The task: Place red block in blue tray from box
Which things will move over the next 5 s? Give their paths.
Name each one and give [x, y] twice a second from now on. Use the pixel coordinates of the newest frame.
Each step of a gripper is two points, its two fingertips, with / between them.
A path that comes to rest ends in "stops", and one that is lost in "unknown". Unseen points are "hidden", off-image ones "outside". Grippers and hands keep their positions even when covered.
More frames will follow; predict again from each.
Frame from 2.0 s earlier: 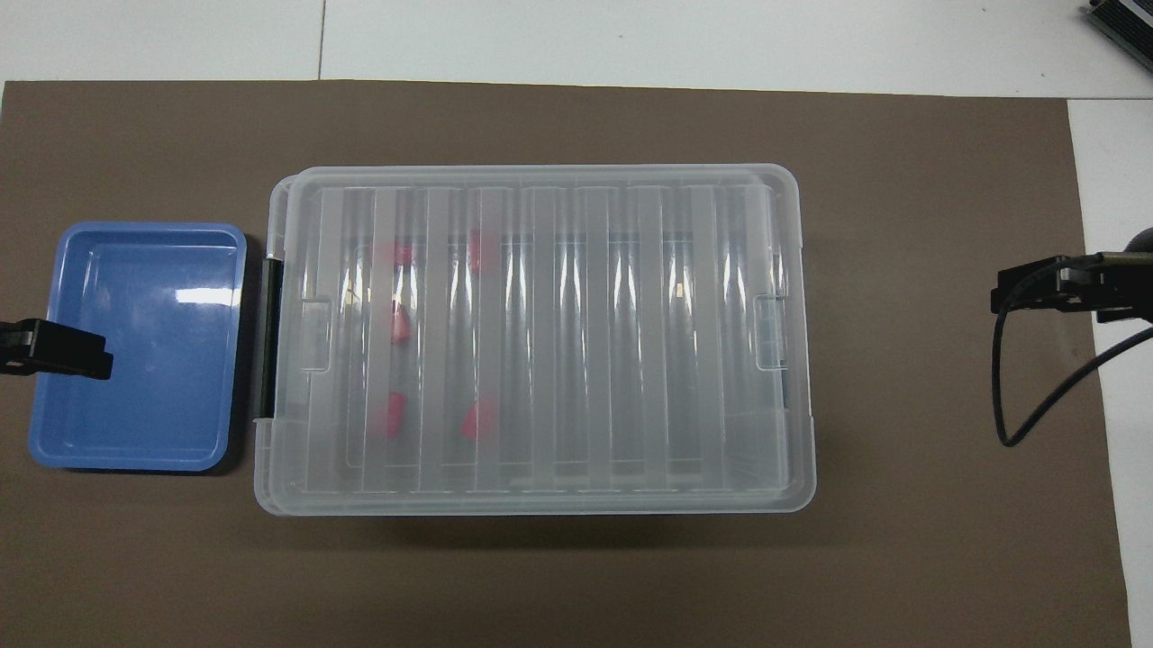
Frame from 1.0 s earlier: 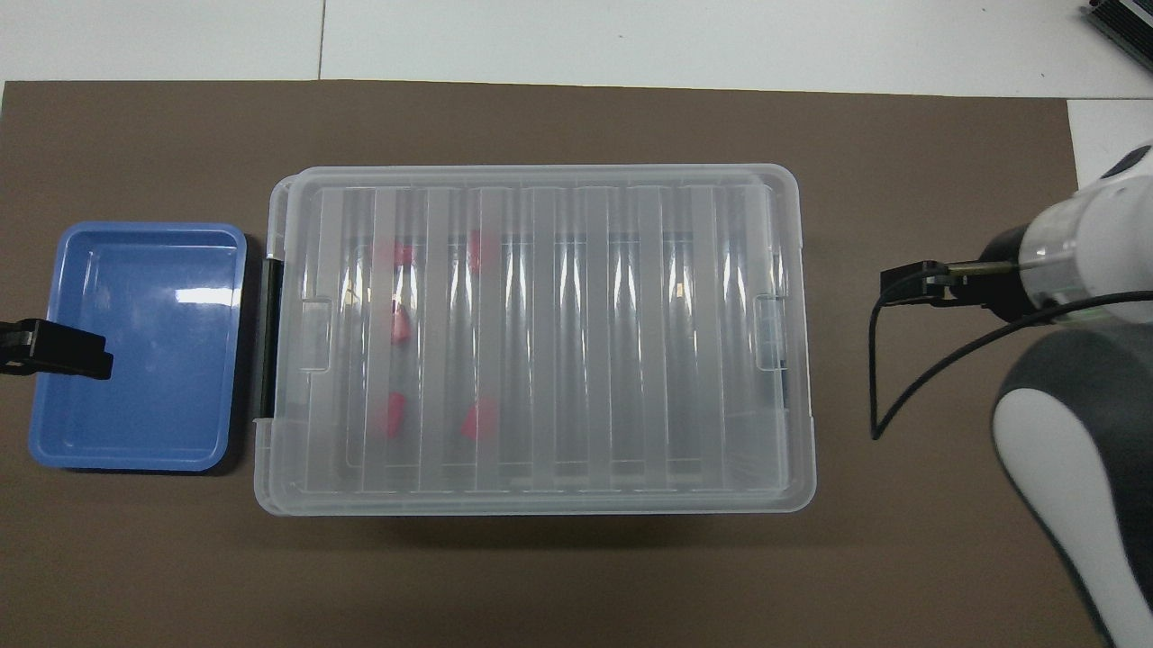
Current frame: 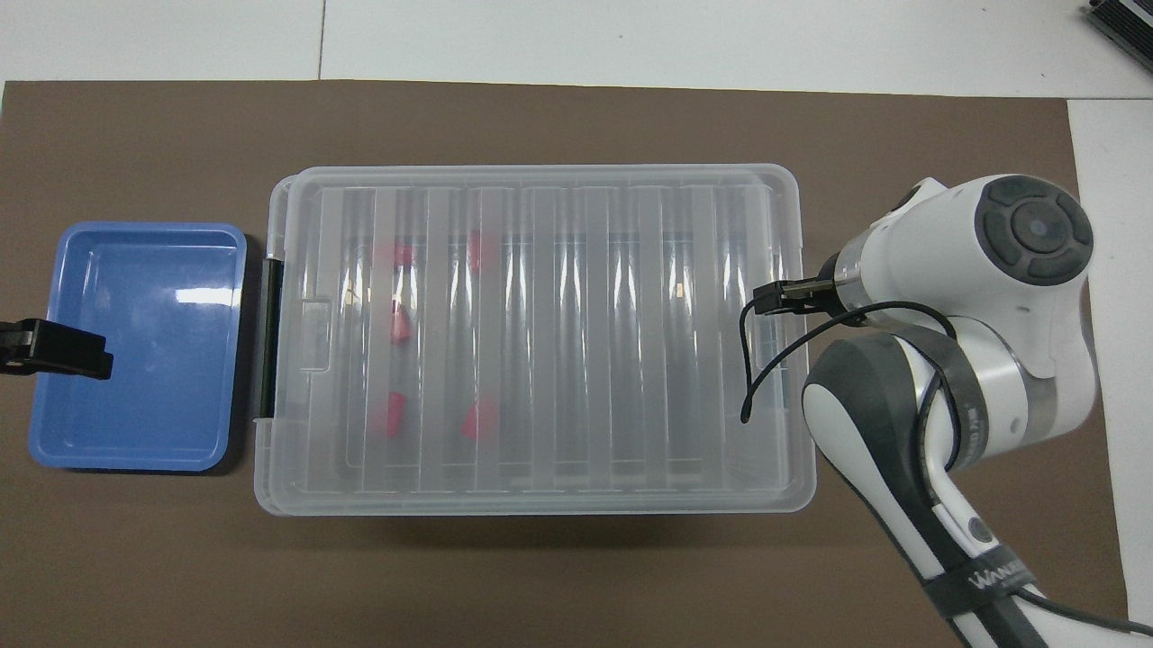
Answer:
clear plastic lid: [542, 338] [542, 338] [550, 338] [567, 337] [589, 337] [615, 337] [634, 337] [654, 337] [667, 337] [682, 337] [685, 337]
robot's left gripper: [98, 364]/outside [98, 364]/outside [98, 364]/outside [98, 364]/outside [98, 364]/outside [98, 364]/outside [98, 364]/outside [98, 364]/outside [99, 364]/outside [107, 365]/outside [119, 358]/[10, 357]
robot's right gripper: [843, 300]/[770, 305] [853, 301]/[780, 307] [860, 300]/[787, 305] [877, 297]/[804, 301] [907, 294]/[833, 296] [930, 296]/[855, 297] [950, 298]/[875, 297] [973, 298]/[897, 299] [989, 301]/[913, 300] [1006, 302]/[929, 301] [1013, 300]/[935, 300]

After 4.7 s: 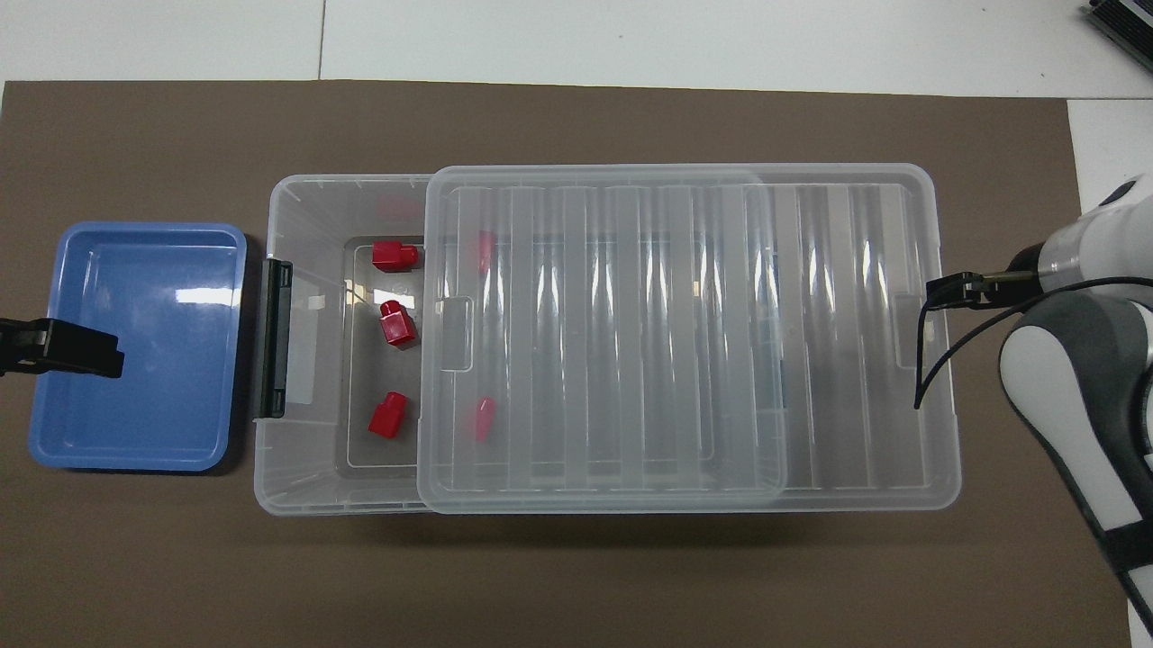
robot's left gripper: [109, 363]/outside [133, 341]/[23, 348] [196, 308]/[88, 329] [299, 291]/[210, 319] [387, 289]/[315, 320] [404, 297]/[338, 327] [407, 291]/[344, 321] [405, 286]/[345, 314] [405, 287]/[346, 312] [406, 288]/[346, 313] [411, 305]/[352, 328]
robot's right gripper: [1009, 302]/[932, 301] [1028, 294]/[947, 294] [1094, 304]/[1001, 298] [1090, 314]/[997, 304] stops

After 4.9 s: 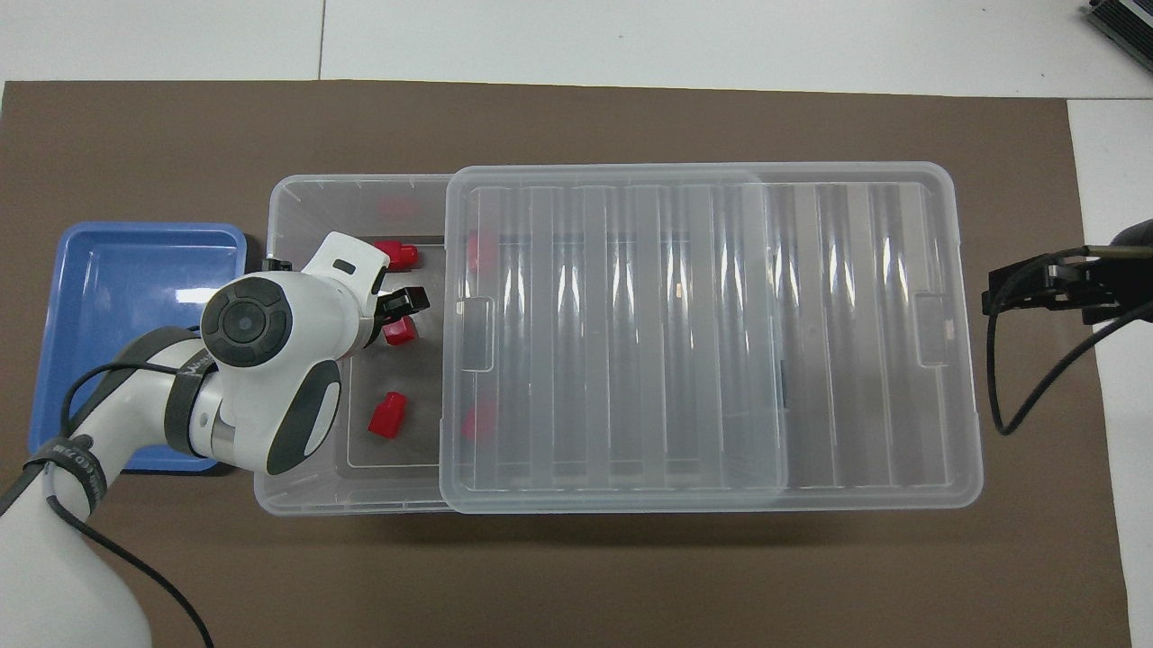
red block: [398, 324] [398, 324] [398, 324] [398, 324] [399, 323] [374, 312] [301, 302] [218, 294] [84, 298] [65, 305] [104, 307]
robot's left gripper: [409, 303]/[350, 326] [425, 316]/[365, 336] [424, 319]/[367, 336] [414, 322]/[378, 332] [405, 322]/[382, 328] [379, 313]/[354, 319] [351, 313]/[323, 319] [238, 297]/[205, 301] [98, 305]/[65, 306] [64, 315]/[32, 315] [115, 314]/[86, 314]
robot's right gripper: [1083, 312]/[989, 304] [1085, 314]/[992, 305] [1085, 314]/[992, 305] [1085, 314]/[992, 305] [1085, 314]/[992, 305] [1084, 314]/[991, 305] [1080, 312]/[987, 303] [1090, 293]/[1008, 289] [1059, 290]/[1051, 291] [997, 293]/[996, 293] [968, 290]/[968, 290]

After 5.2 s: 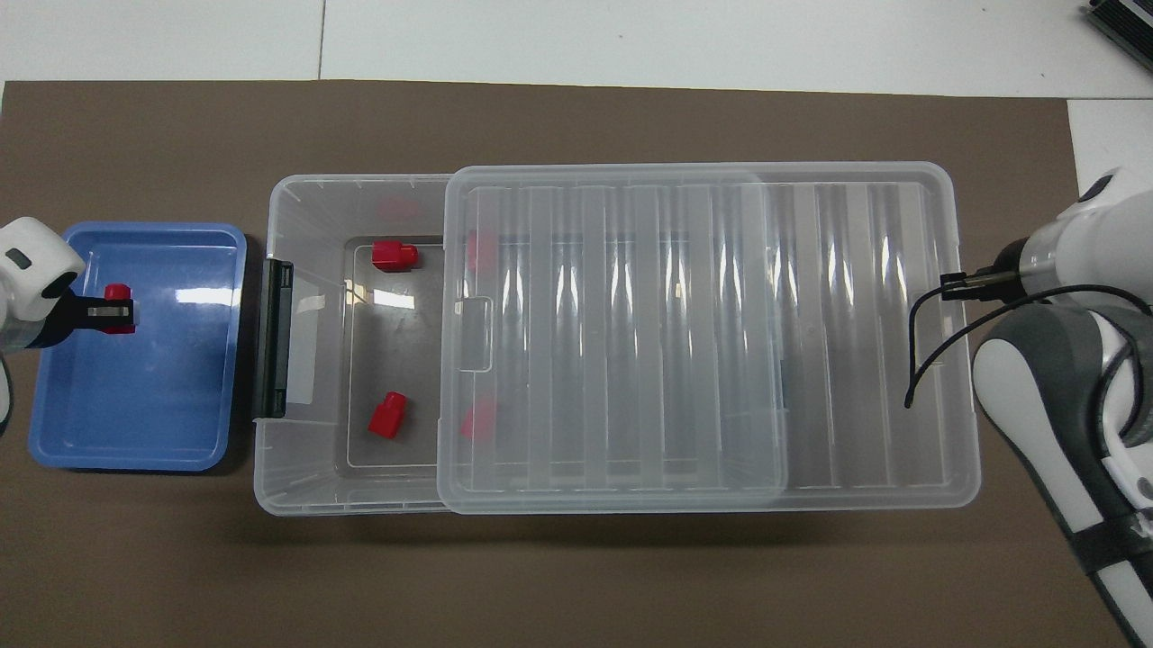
clear plastic lid: [704, 337] [639, 338] [614, 338] [591, 338] [574, 338] [562, 338] [558, 338] [542, 338] stops
red block: [117, 308] [143, 311] [168, 308] [187, 307] stops
robot's left gripper: [129, 315]/[101, 315] [152, 316]/[126, 320] [173, 308]/[149, 312] [202, 311]/[178, 315] [195, 317]/[171, 318] [195, 317]/[171, 318] [210, 316]/[145, 318] [205, 313]/[140, 315] [166, 298]/[92, 299] [118, 292]/[34, 293] [115, 304]/[18, 298]
robot's right gripper: [958, 290]/[957, 290] [900, 291]/[899, 291] [874, 293]/[874, 293] [848, 297]/[848, 297] [823, 301]/[822, 302] [820, 301]/[820, 301] [818, 301]/[817, 301] [802, 304]/[801, 304] [798, 305]/[797, 305] [799, 304]/[798, 305] [876, 299]/[876, 299]

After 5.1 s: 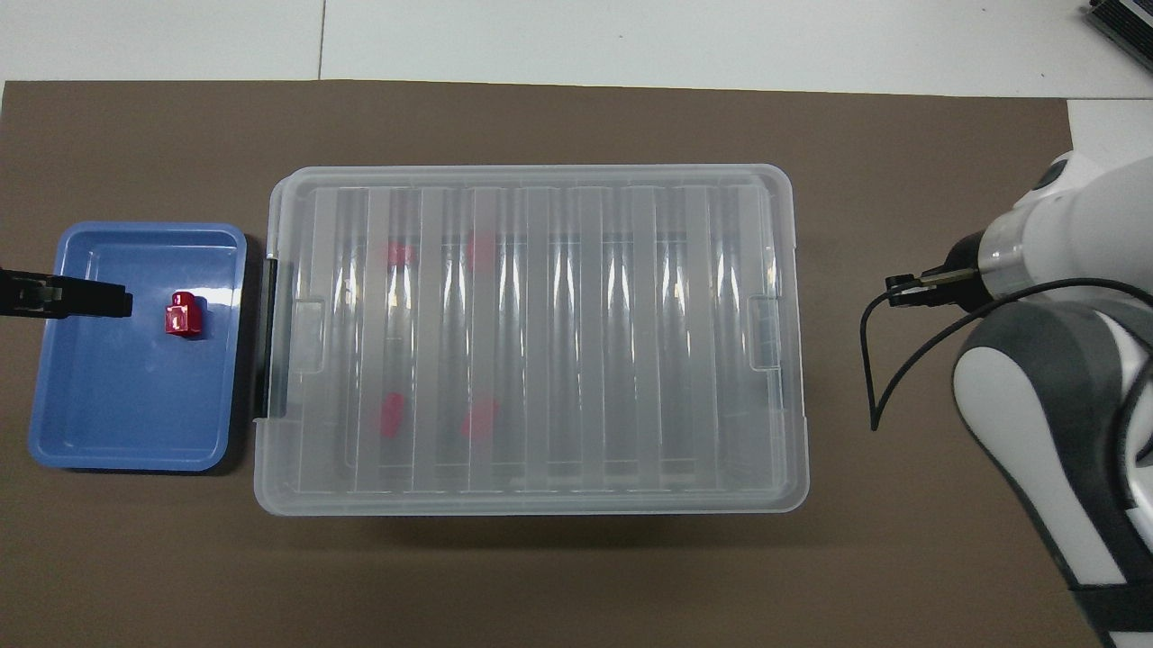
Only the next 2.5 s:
robot's left gripper: [119, 302]/[22, 299] [153, 324]/[54, 326] [179, 353]/[80, 357] [171, 345]/[72, 350] [167, 347]/[67, 352] [155, 348]/[55, 354]
robot's right gripper: [900, 297]/[899, 297] [1029, 315]/[980, 313] [1109, 326]/[1012, 321] [1117, 329]/[1020, 322] [1110, 331]/[1013, 323] [1106, 320]/[1009, 312]

